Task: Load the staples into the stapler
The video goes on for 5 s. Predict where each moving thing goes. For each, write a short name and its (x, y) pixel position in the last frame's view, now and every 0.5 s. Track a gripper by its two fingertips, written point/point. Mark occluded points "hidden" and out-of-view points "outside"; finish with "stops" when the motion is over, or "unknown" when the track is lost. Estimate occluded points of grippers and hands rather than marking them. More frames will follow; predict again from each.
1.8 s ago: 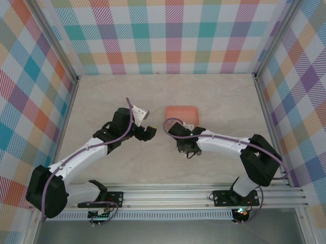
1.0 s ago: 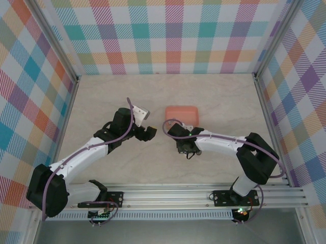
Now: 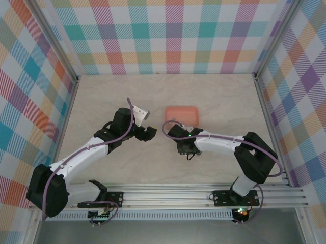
robot's left gripper: (142, 121)/(155, 129) (142, 122)/(155, 130) (148, 121)/(160, 127) (171, 123)/(180, 129) (182, 127)/(189, 130) (187, 130)/(193, 133) (188, 135)/(194, 137) (189, 138)/(193, 141) (190, 138)/(193, 141) (189, 142)/(192, 145) (188, 148)/(191, 151)
robot's right gripper: (185, 148)/(189, 148) (187, 142)/(193, 143) (192, 144)/(199, 146) (193, 149)/(199, 151) (192, 156)/(196, 158) (189, 159)/(194, 161) stops

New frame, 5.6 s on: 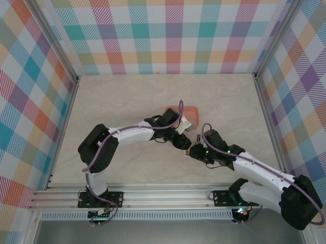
robot's left gripper: (187, 143)/(190, 147) (176, 140)/(180, 142) (172, 138)/(177, 140) (172, 138)/(177, 140) (172, 138)/(177, 140) (178, 127)/(184, 129) (193, 123)/(200, 126) (200, 129)/(206, 132) (200, 134)/(206, 138) (200, 135)/(206, 139) (202, 137)/(207, 141)
robot's right gripper: (190, 153)/(196, 155) (189, 146)/(195, 149) (187, 148)/(192, 150) (188, 151)/(191, 153) (187, 153)/(190, 154) (188, 148)/(194, 150) (198, 151)/(203, 154) (199, 155)/(204, 159) stops

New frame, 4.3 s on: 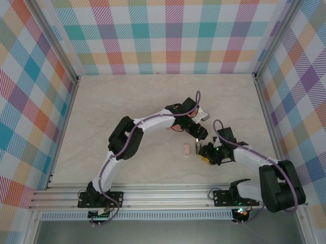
robot's left gripper: (201, 135)/(206, 138) (202, 135)/(207, 139) (202, 143)/(206, 147) (202, 144)/(207, 148) (192, 136)/(198, 140) (183, 132)/(190, 135) (184, 131)/(190, 134) (182, 129)/(190, 132) (160, 112)/(170, 115) (114, 109)/(132, 107) (96, 125)/(114, 120)
robot's right gripper: (198, 155)/(202, 158) (199, 155)/(202, 158) (199, 155)/(203, 158) (201, 155)/(205, 159) (200, 150)/(206, 154) (198, 148)/(202, 151) (198, 151)/(201, 154) (199, 149)/(204, 153) (202, 139)/(209, 144) (208, 126)/(225, 130) (215, 122)/(233, 124)

